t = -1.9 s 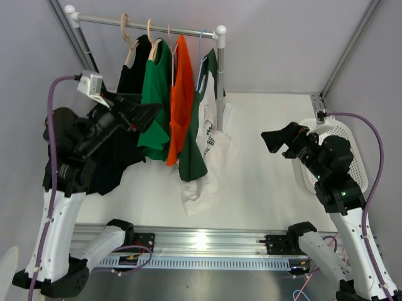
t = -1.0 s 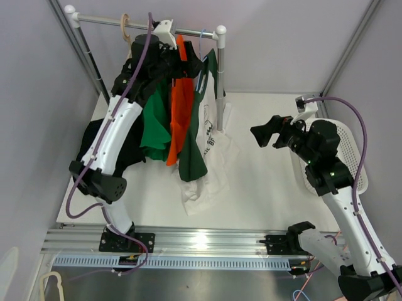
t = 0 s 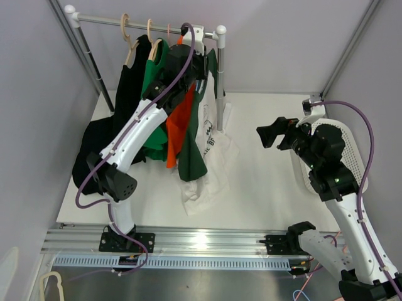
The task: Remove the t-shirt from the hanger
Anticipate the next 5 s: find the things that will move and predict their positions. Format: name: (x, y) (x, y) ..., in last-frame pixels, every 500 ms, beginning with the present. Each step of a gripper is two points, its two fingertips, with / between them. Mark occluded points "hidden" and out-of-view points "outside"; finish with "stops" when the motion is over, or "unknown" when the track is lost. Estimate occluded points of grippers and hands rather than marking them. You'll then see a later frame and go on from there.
white and dark green t-shirt: (205, 144) (200, 139) (194, 134) (194, 136) (196, 141) (195, 162) (221, 145) (300, 118) (342, 143) (328, 159) (329, 159)
blue wire hanger: (202, 75) (189, 73) (177, 71) (172, 77) (172, 84) (167, 109) (139, 137) (157, 132) (168, 116) (170, 102) (186, 83)
robot's left gripper: (202, 61)/(206, 62) (197, 58)/(197, 58) (176, 47)/(176, 47) (167, 65)/(167, 65) (169, 66)/(169, 66) (177, 76)/(177, 76) (138, 111)/(138, 111) (170, 110)/(170, 110) (175, 91)/(175, 91) (176, 77)/(176, 77) (191, 63)/(191, 63)
robot's right gripper: (258, 128)/(280, 126) (247, 128)/(268, 125) (214, 142)/(232, 129) (176, 161)/(191, 141) (172, 166)/(172, 166) (186, 190)/(186, 190) (254, 113)/(254, 113) (370, 2)/(370, 2) outside (350, 96)/(369, 116) (341, 86)/(366, 101)

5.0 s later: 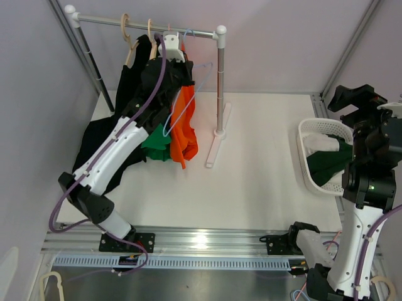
blue wire hanger: (187, 83) (194, 78) (203, 79) (202, 81) (202, 82) (203, 82) (208, 82) (209, 81) stops
orange t-shirt: (183, 107) (183, 107) (183, 107) (183, 107) (183, 107) (182, 107) (178, 101) (174, 112) (173, 127) (173, 136) (172, 145)
pink wire hanger: (174, 74) (174, 74) (174, 74) (174, 74) (175, 74) (176, 73) (172, 61) (164, 73) (158, 92) (160, 104) (164, 107)
robot's left gripper: (191, 63)/(191, 63) (197, 54)/(197, 54) (196, 57)/(215, 60) (163, 38)/(187, 40) (172, 49)/(191, 51) (175, 52)/(181, 53) (168, 33)/(168, 33) (157, 48)/(157, 48) (153, 72)/(153, 72) (155, 83)/(155, 83) (165, 82)/(165, 82)
robot's right gripper: (341, 86)/(366, 101) (327, 94)/(352, 106) (324, 94)/(349, 105) (322, 95)/(347, 106) (321, 97)/(347, 107) (321, 97)/(346, 106) (314, 98)/(339, 105) (245, 123)/(264, 112) (176, 174)/(190, 154) (150, 183)/(163, 160) (148, 193)/(148, 193)

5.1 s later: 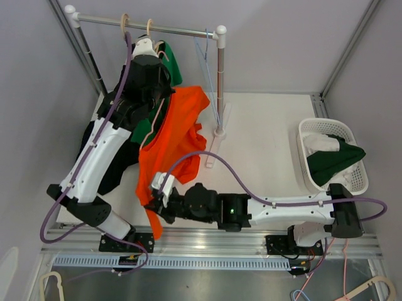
orange t-shirt: (171, 147) (187, 151) (220, 152) (322, 131) (361, 154) (348, 154) stops
pink wire hanger: (165, 108) (149, 128) (128, 165) (145, 150) (150, 133) (158, 115) (163, 93) (159, 86) hidden hidden hidden
robot's left gripper: (168, 81)/(168, 81) (156, 103)/(156, 103) (130, 135)/(130, 135) (150, 125)/(150, 125) (153, 105)/(153, 105) (161, 92)/(161, 92) (163, 65)/(163, 65) (156, 56)/(156, 56) (173, 38)/(173, 38) (185, 38)/(185, 38) (192, 50)/(192, 50)
robot's right gripper: (145, 205)/(145, 205) (182, 172)/(182, 172) (253, 136)/(253, 136) (388, 8)/(388, 8) outside (375, 78)/(391, 102) (347, 60)/(371, 80) (334, 71)/(358, 88) (329, 77)/(354, 93) (328, 80)/(354, 96) (330, 81)/(355, 97)

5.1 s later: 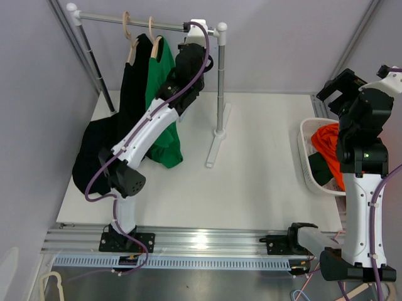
blue wire hanger: (200, 77) (210, 75) (206, 76) (205, 77) (206, 78) (208, 78) (205, 78) (208, 80) (209, 80) (208, 80) (213, 79)
pink wire hanger: hidden (177, 78) (174, 79) (177, 80) (184, 79) (194, 76) (204, 69) (201, 78) (204, 75) (200, 79) (206, 77)
robot's left gripper: (192, 50)/(192, 50) (180, 53)/(180, 53) (176, 53)/(176, 53) (180, 53)/(180, 53) (189, 54)/(189, 54) (198, 55)/(199, 55) (188, 52)/(202, 54) (136, 32)/(157, 31) (142, 41)/(158, 40) (152, 45)/(158, 45) (155, 41)/(155, 41)
robot's right gripper: (329, 82)/(355, 98) (328, 83)/(354, 99) (327, 84)/(353, 99) (327, 85)/(353, 100) (327, 85)/(352, 100) (325, 85)/(351, 100) (320, 85)/(346, 99) (317, 86)/(342, 100) (315, 86)/(340, 100) (315, 85)/(340, 99) (311, 84)/(336, 98)

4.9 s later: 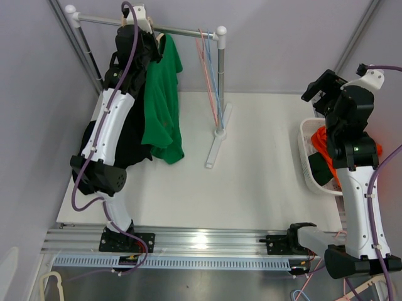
pink wire hanger: (207, 77) (204, 78) (200, 78) (206, 78) (200, 78) (200, 78) (200, 78) (207, 78) (206, 78) (201, 77) (198, 78)
green t-shirt: (162, 105) (158, 101) (158, 123) (166, 139) (168, 138) (171, 142) (175, 149) (185, 152) (211, 133) (286, 113) (333, 98)
beige plastic hanger: (155, 63) (144, 60) (141, 82) (152, 103) (157, 105) (158, 108) (153, 120) (127, 162) (121, 183) (125, 180) (131, 168)
robot's left gripper: (156, 42)/(156, 42) (144, 38)/(144, 38) (136, 65)/(136, 65) (152, 84)/(152, 84) (158, 87)/(158, 87) (159, 81)/(159, 81) (161, 81)/(161, 81) (130, 140)/(130, 140) (123, 161)/(123, 161) (129, 158)/(129, 158) (145, 136)/(145, 136)
robot's right gripper: (312, 84)/(337, 98) (282, 89)/(308, 94) (196, 156)/(211, 135) (162, 188)/(173, 160) (155, 184)/(167, 160) (152, 204)/(152, 204) (163, 204)/(163, 204) (192, 157)/(192, 157) (210, 102)/(210, 102) (342, 20)/(342, 20) outside

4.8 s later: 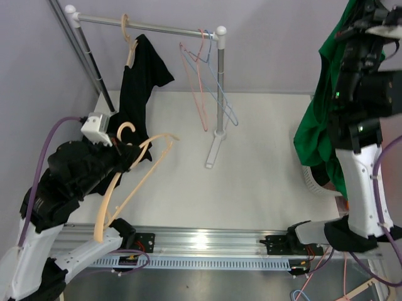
orange t-shirt: hidden (348, 156) (347, 162) (350, 173) (352, 179) (351, 178) stops
pink wire hanger: (195, 78) (203, 78) stops
green t-shirt: (330, 107) (336, 88) (327, 123) (323, 142) (322, 147) stops
beige plastic hanger: (129, 174) (134, 161) (137, 139) (140, 119) (141, 104) (145, 89) (159, 74) (178, 70) (184, 73) (187, 73) (189, 74)
robot's left gripper: (139, 147)/(139, 147) (143, 133)/(143, 133) (143, 116)/(143, 116) (142, 84)/(142, 84) (144, 74)/(144, 74) (145, 66)/(145, 66) (160, 45)/(160, 45) (186, 46)/(186, 46) (196, 53)/(196, 53) (172, 52)/(189, 56) (111, 38)/(133, 36)
robot's right gripper: outside outside (384, 89)/(384, 89) (356, 145)/(356, 145) (340, 153)/(355, 173) (345, 103)/(367, 122) (325, 101)/(347, 114) (321, 99)/(342, 111) (320, 99)/(342, 110) (317, 98)/(337, 109) (313, 95)/(334, 106)

